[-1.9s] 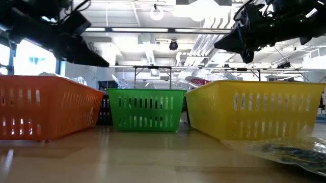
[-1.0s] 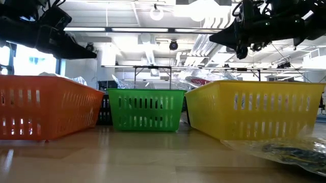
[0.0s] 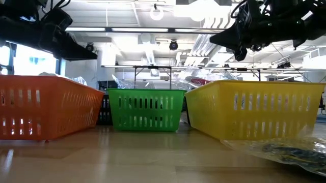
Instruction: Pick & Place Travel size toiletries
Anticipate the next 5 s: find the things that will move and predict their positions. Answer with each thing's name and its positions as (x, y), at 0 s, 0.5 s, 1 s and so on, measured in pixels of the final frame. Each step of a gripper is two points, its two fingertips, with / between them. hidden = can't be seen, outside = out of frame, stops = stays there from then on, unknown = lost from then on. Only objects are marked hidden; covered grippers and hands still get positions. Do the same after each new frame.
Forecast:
robot's left gripper: (97, 56)/(96, 55) (98, 53)/(96, 51) (94, 61)/(90, 63) (89, 84)/(82, 88) (92, 89)/(89, 92) (89, 98)/(89, 97) (89, 116)/(89, 116) (109, 113)/(108, 113) (116, 108)/(116, 108) (121, 105)/(121, 105) (126, 100)/(126, 100)
robot's right gripper: (210, 40)/(210, 40) (210, 41)/(210, 41) (210, 40)/(210, 40) (212, 40)/(212, 40) (212, 41)/(212, 41) (212, 42)/(212, 42) (212, 43)/(212, 43) (212, 46)/(212, 46) stops

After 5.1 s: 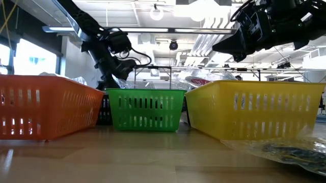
robot's left gripper: (126, 100)/(126, 100) (124, 100)/(126, 100) (122, 102)/(129, 99) (120, 102)/(129, 98) (117, 104)/(128, 100) (118, 116)/(130, 114) (116, 118)/(127, 117) (112, 119)/(123, 119) (112, 119)/(122, 119) (115, 118)/(123, 118) (115, 118)/(123, 118)

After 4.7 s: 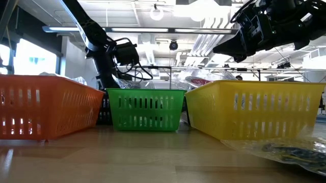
green toiletry bottle: hidden hidden (135, 67) (134, 36) (129, 21) (125, 24) (124, 22) (127, 22) (136, 23) (145, 23) (149, 23)
robot's left gripper: (115, 118)/(123, 118) (116, 116)/(124, 116) (139, 78)/(144, 75) (142, 33)/(144, 27) (138, 13)/(137, 6) (133, 20)/(131, 13) (134, 18)/(130, 9) (136, 17)/(133, 8) (146, 19)/(143, 10) (157, 15)/(155, 6) (159, 18)/(156, 9)
robot's right gripper: (213, 50)/(213, 50) (213, 50)/(213, 50) (213, 50)/(213, 50) (211, 42)/(211, 42) (210, 27)/(210, 27) (192, 26)/(192, 26) (155, 30)/(155, 30) (147, 19)/(149, 30) (142, 19)/(147, 36) stops

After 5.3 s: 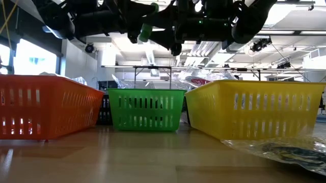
green toiletry bottle: (149, 22) (148, 22) (148, 23) (148, 26) (160, 37) (180, 54) hidden hidden hidden hidden hidden
robot's left gripper: (159, 18)/(156, 9) (159, 18)/(156, 9) (159, 20)/(156, 11) (161, 21)/(158, 10) (156, 12)/(153, 1) (152, 18)/(150, 7) (152, 20)/(150, 10) (152, 22)/(150, 12) (152, 22)/(150, 12) (151, 29)/(150, 20) (150, 36)/(149, 27)
robot's right gripper: (143, 19)/(144, 33) (143, 22)/(144, 31) (143, 23)/(144, 32) (143, 23)/(144, 32) (146, 28)/(147, 36) (173, 44)/(174, 53) (197, 85)/(200, 89) (200, 96)/(203, 99) (204, 85)/(207, 90) (201, 67)/(202, 70) (184, 53)/(184, 54)

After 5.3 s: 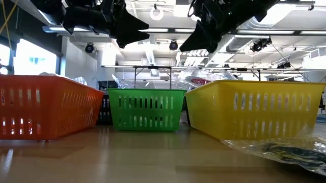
robot's left gripper: (150, 36)/(149, 27) (150, 36)/(149, 27) (148, 37)/(149, 30) (138, 32)/(139, 26) (137, 36)/(138, 29) stops
robot's right gripper: (181, 49)/(181, 49) (180, 48)/(180, 48) (178, 47)/(178, 47) (176, 42)/(176, 42) (179, 50)/(179, 50) (183, 70)/(183, 70) (181, 94)/(181, 94) (181, 97)/(187, 98) (183, 109)/(189, 109) (184, 117)/(190, 116) (184, 117)/(190, 116)

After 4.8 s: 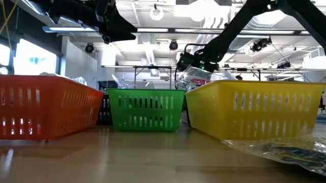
green toiletry bottle: hidden hidden hidden hidden (176, 89) (182, 77) (191, 57) (192, 49) (189, 44) (188, 31) (187, 18)
slim black toothbrush: hidden hidden hidden hidden (176, 89) (182, 77) (191, 57) (192, 49) (189, 44) (188, 31) (187, 18)
robot's left gripper: (136, 38)/(137, 31) (136, 38)/(137, 31) (136, 38)/(137, 31) (136, 38)/(137, 31) (136, 38)/(137, 31) (135, 39)/(137, 33) (135, 40)/(137, 33) (135, 40)/(137, 33) (135, 40)/(137, 33) (137, 41)/(138, 35) (148, 41)/(151, 33)
robot's right gripper: (184, 117)/(190, 116) (185, 117)/(189, 117) (186, 117)/(188, 117) (187, 116)/(188, 116) (184, 102)/(185, 102) (184, 70)/(185, 70) (198, 50)/(198, 51) (203, 58)/(203, 59) (192, 48)/(193, 49) (191, 42)/(192, 43) (190, 24)/(190, 25)

